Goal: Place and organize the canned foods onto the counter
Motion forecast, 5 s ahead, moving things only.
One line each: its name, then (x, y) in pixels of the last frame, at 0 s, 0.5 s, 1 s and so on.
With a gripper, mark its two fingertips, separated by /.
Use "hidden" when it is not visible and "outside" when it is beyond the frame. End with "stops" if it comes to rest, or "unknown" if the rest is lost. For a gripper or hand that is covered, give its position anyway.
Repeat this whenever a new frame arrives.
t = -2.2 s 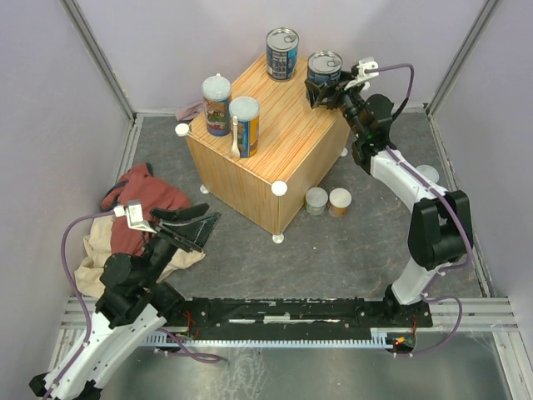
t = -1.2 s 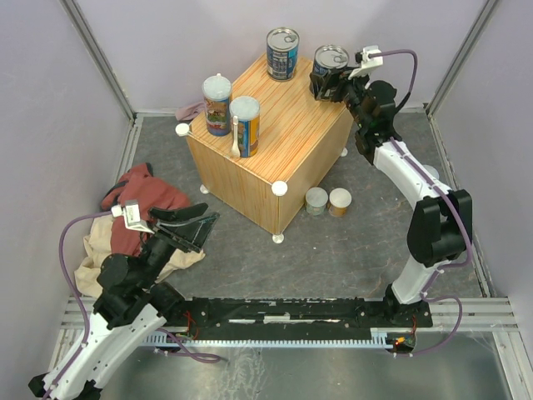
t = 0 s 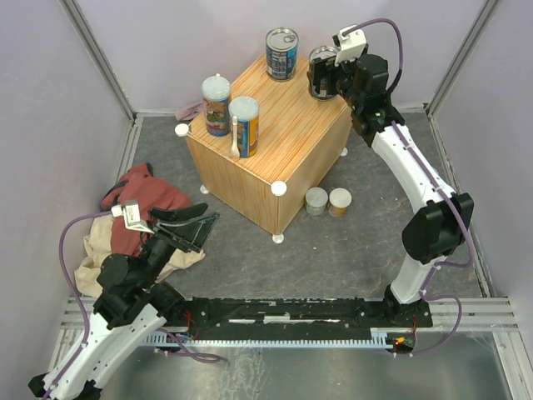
robot's right gripper: (310, 73)/(340, 62) (309, 67)/(340, 56) (309, 65)/(340, 55) (310, 59)/(341, 48) (314, 46)/(347, 35) (328, 75)/(361, 68) (337, 145)/(365, 147) (340, 190)/(366, 200) (336, 195)/(361, 206) (332, 193)/(357, 204) (329, 192)/(354, 203)

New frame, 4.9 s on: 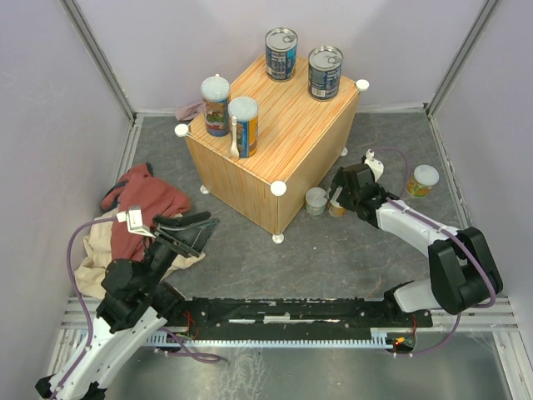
small orange can with white lid: (339, 202) (339, 202) (343, 205) (350, 206) (346, 187) (335, 158) (325, 129) (300, 112) (284, 102) (275, 99) (272, 99)
robot's left gripper: (209, 212)/(217, 218) (210, 212)/(218, 218) (211, 213)/(219, 218) (212, 214)/(220, 218) (213, 214)/(221, 218) (213, 214)/(221, 218) (213, 214)/(221, 218) (214, 213)/(222, 217) (216, 212)/(224, 216) (219, 212)/(227, 215) (220, 213)/(229, 217)
robot's right gripper: (329, 193)/(354, 204) (330, 194)/(352, 203) (335, 198)/(354, 204) (339, 201)/(359, 205) (345, 189)/(367, 193) (343, 153)/(367, 156) (320, 120)/(344, 121) (286, 103)/(310, 102) (269, 92)/(293, 91) (264, 94)/(287, 92) (261, 93)/(284, 92)

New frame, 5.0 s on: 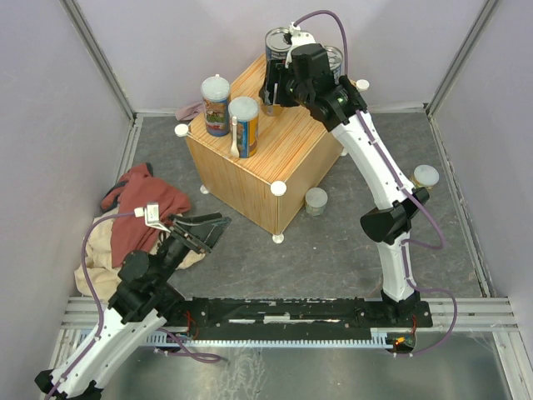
small orange can with white lid: (272, 99) (272, 100) (272, 100) (272, 100) (272, 99) (266, 97) (264, 97) (264, 97) (264, 97) (259, 92) (257, 91)
robot's right gripper: (261, 93)/(284, 92) (256, 87)/(284, 86) (263, 85)/(291, 83) (283, 98)/(299, 97) (283, 105)/(292, 104) (281, 102)/(289, 101) (277, 99)/(285, 98) (284, 106)/(292, 105) (274, 108)/(282, 106) (266, 104)/(274, 102) (270, 112)/(282, 110)

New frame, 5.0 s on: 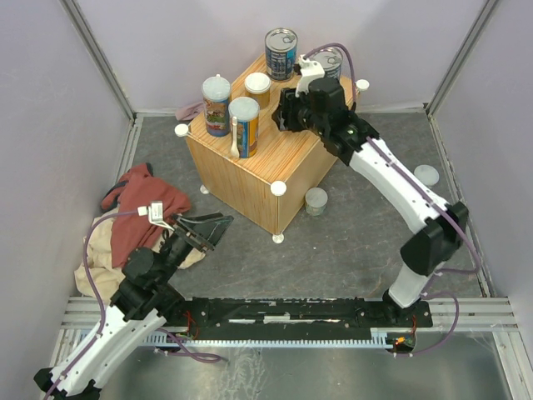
small pale green can: (316, 202) (316, 202) (316, 202) (316, 202) (316, 202) (316, 202) (318, 202) (337, 198) (338, 164) (316, 126) (288, 110)
robot's left gripper: (221, 213)/(231, 215) (212, 215)/(223, 215) (210, 219)/(222, 217) stops
robot's right gripper: (273, 116)/(288, 112) (311, 149)/(338, 145) (328, 203)/(358, 202) (316, 215)/(344, 213) (308, 214)/(334, 211) (302, 200)/(328, 198) (310, 205)/(330, 203) (327, 201)/(349, 198) (337, 163)/(363, 160) (301, 122)/(328, 116) (277, 104)/(303, 97)

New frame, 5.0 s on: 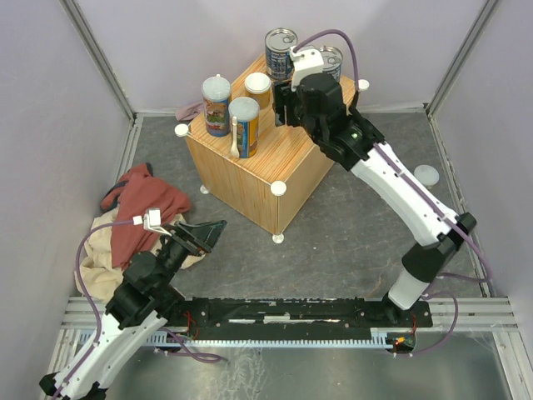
robot's right gripper: (276, 104)/(302, 97) (271, 107)/(296, 100) (274, 104)/(299, 98) (272, 105)/(297, 99) (273, 106)/(297, 101) (269, 105)/(300, 98) (271, 101)/(304, 94) (288, 108)/(323, 101) (355, 148)/(391, 154) (396, 173)/(421, 194) (416, 170)/(433, 195)

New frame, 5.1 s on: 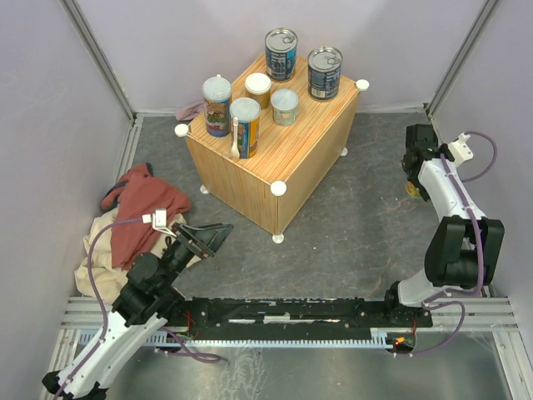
yellow and green can with plastic lid: (422, 181) (422, 181) (422, 181) (418, 178) (400, 180) (374, 171) (343, 143) (319, 119) (315, 110) (314, 114) (312, 116)
robot's right gripper: (417, 172)/(432, 196) (416, 164)/(431, 187) (419, 162)/(434, 184) (415, 168)/(428, 185) (392, 174)/(411, 190) (366, 166)/(392, 175) (334, 131)/(363, 131) (306, 117)/(337, 111) (300, 104)/(331, 97) (299, 112)/(329, 104) (297, 114)/(327, 106)

